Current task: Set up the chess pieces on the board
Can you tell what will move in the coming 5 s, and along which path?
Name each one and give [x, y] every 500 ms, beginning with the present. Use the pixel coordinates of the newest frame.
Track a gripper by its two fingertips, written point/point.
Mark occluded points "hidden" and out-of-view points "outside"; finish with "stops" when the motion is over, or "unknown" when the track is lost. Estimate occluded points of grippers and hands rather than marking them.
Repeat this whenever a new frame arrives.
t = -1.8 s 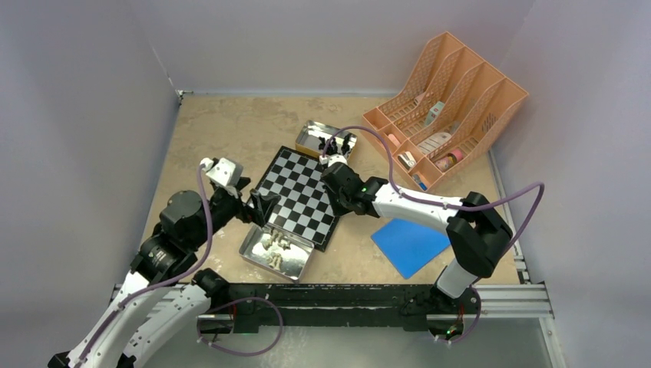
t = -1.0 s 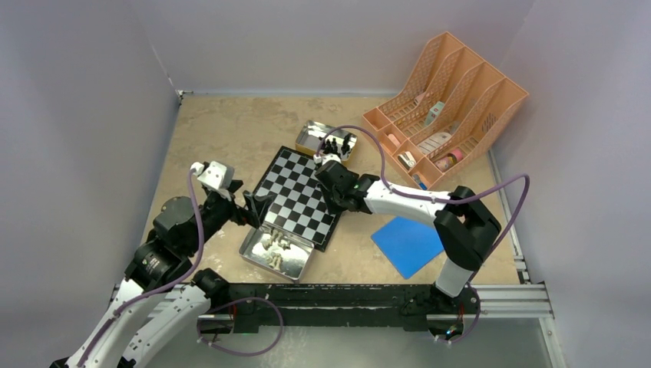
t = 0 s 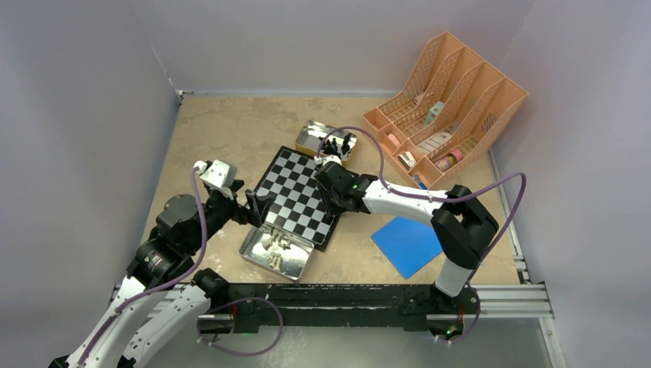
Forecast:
robot's left gripper: [245, 181]/[274, 195] [248, 186]/[278, 198] [245, 189]/[273, 203] [230, 188]/[259, 198] [215, 189]/[244, 197] [214, 190]/[243, 197] [214, 189]/[243, 197] [214, 190]/[243, 197] [215, 190]/[243, 197] [230, 198]/[251, 202] [268, 205]/[280, 212]
robot's right gripper: [329, 209]/[337, 206] [326, 199]/[336, 195] [300, 207]/[308, 203] [285, 242]/[291, 237] [278, 246]/[285, 241] [279, 245]/[286, 241] [275, 246]/[282, 241] [277, 246]/[280, 243] [277, 244]/[277, 244] [280, 213]/[281, 213] [284, 190]/[284, 189]

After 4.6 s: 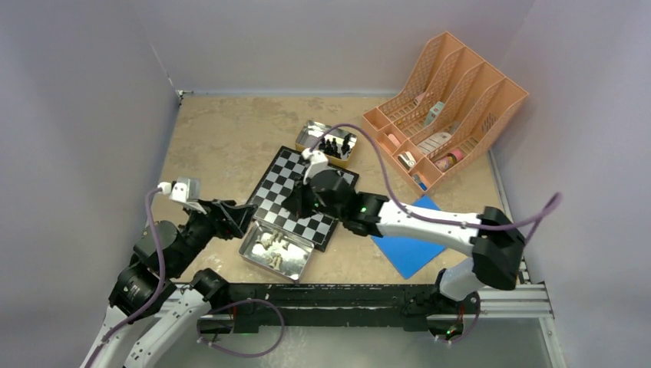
robot's left gripper: [236, 200]/[256, 204] [273, 206]/[282, 212] [297, 203]/[299, 210] [306, 205]/[305, 211] [305, 208]/[305, 210] [303, 209]/[303, 212] [295, 205]/[297, 209] [295, 209]/[297, 213] [296, 210]/[298, 214] [298, 213]/[300, 217] [291, 201]/[301, 219]
robot's right gripper: [282, 204]/[283, 204] [288, 189]/[288, 189] [302, 190]/[302, 190] [300, 196]/[300, 196] [299, 199]/[299, 199] [299, 204]/[299, 203] [299, 201]/[302, 198] [295, 201]/[300, 197] [294, 205]/[299, 202] [295, 207]/[295, 207] [307, 196]/[307, 195]

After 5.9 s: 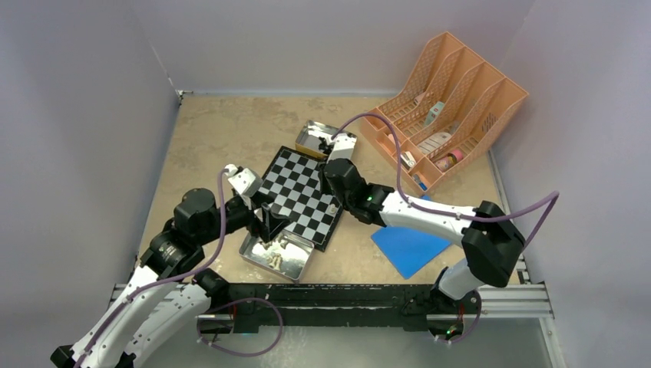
robot's left gripper: [276, 199]/[293, 218] [263, 198]/[283, 216] [258, 198]/[279, 215] [257, 199]/[278, 216] [257, 199]/[278, 216] [257, 199]/[278, 216] [258, 199]/[279, 215] [260, 200]/[286, 214] [275, 221]/[289, 221] [280, 234]/[290, 233] [280, 241]/[286, 240]
robot's right gripper: [321, 172]/[322, 172] [329, 170]/[329, 170] [330, 174]/[330, 174] [333, 175]/[334, 175] [333, 175]/[334, 175] [333, 177]/[335, 177] [333, 179]/[337, 178] [330, 162]/[336, 162] [340, 159]/[345, 158] [342, 165]/[347, 164] [348, 169]/[352, 168]

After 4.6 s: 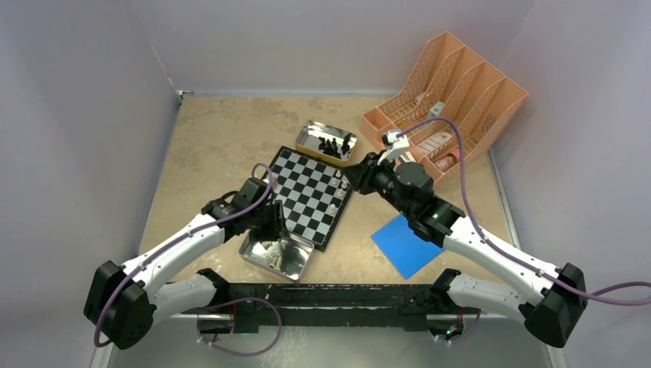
robot's left gripper: [279, 238]/[288, 236] [280, 241]/[286, 241] [282, 238]/[288, 238] [280, 242]/[286, 241] [280, 245]/[286, 245] [282, 245]/[285, 245] [285, 236]/[289, 236] [292, 224]/[293, 224] [286, 238]/[290, 237] [295, 258]/[300, 258] [297, 257]/[301, 257]
robot's right gripper: [343, 167]/[348, 166] [349, 168]/[353, 167] [350, 169]/[354, 167] [350, 169]/[354, 167] [348, 170]/[353, 168] [348, 170]/[352, 169] [331, 181]/[335, 179] [317, 199]/[322, 197] [321, 197]/[326, 194] [331, 188]/[336, 186] [336, 183]/[341, 181]

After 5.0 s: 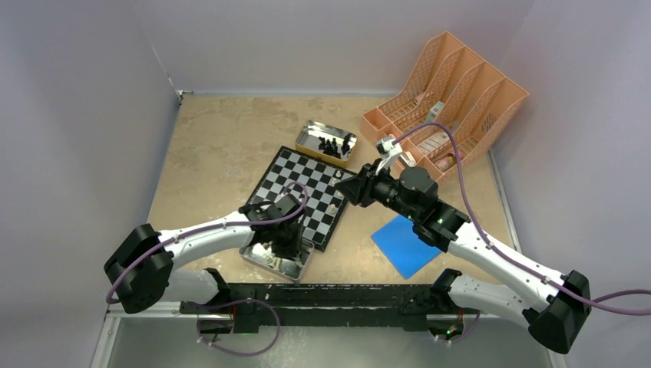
robot's left gripper: [296, 258]/[301, 258] [297, 257]/[302, 257] [299, 260]/[301, 261] [304, 234]/[306, 235] [306, 196]/[308, 196] [324, 185]/[326, 185] [329, 188]/[330, 189] stops
robot's right gripper: [336, 183]/[341, 181] [337, 184]/[342, 181] [337, 184]/[342, 181] [339, 186]/[345, 183] [348, 183]/[355, 181] [352, 185]/[358, 182] stops

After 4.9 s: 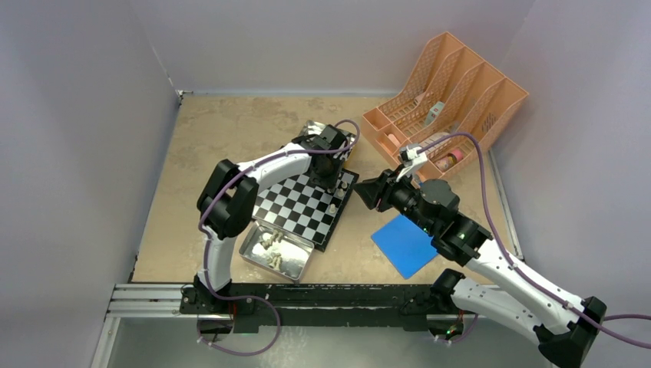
robot's left gripper: [327, 187]/[333, 189] [316, 175]/[324, 177] [279, 217]/[289, 218] [269, 202]/[284, 205] [249, 197]/[264, 203] [220, 200]/[233, 207] [209, 201]/[222, 209] [209, 201]/[222, 209] [211, 200]/[225, 208] [219, 199]/[233, 207] [237, 201]/[251, 207]
robot's right gripper: [354, 184]/[362, 181] [354, 184]/[362, 181] [353, 184]/[360, 181] [325, 201]/[332, 197] [283, 225]/[289, 218] [262, 231]/[267, 224] [270, 247]/[270, 240] [270, 242]/[269, 234] [269, 237]/[269, 234] [260, 234]/[261, 232] [297, 203]/[298, 201]

